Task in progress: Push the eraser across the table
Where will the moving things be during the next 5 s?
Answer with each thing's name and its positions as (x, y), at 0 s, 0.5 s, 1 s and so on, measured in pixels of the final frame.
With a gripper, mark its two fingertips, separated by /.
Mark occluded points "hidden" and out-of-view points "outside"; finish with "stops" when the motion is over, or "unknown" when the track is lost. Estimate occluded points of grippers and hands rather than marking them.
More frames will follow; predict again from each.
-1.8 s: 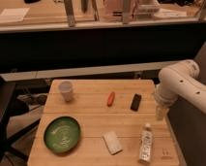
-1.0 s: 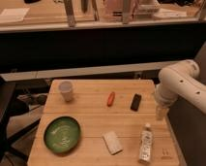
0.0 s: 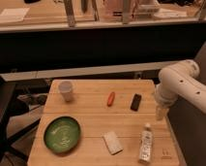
robot's right gripper: (159, 119)/(153, 96) (153, 115)/(147, 93) (150, 113)/(144, 92) (148, 111)/(142, 91) (148, 110)/(142, 91) (148, 110)/(142, 90) (147, 109)/(141, 90) (147, 109)/(141, 90) (147, 109)/(141, 90) (147, 109)/(141, 91) (146, 108)/(142, 93)

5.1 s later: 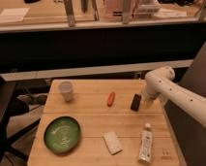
robot's right gripper: (146, 108)/(142, 94) (144, 103)/(143, 99) (145, 100)/(144, 98) stops

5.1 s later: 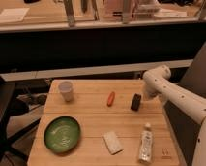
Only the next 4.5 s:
robot's right gripper: (146, 99)/(145, 98) (145, 99)/(145, 98) (145, 100)/(144, 98) (144, 100)/(143, 98) (142, 101)/(142, 99) (141, 101)/(140, 100) (139, 102)/(138, 101) (136, 102)/(136, 101) (135, 102)/(135, 101) (134, 102)/(134, 101)

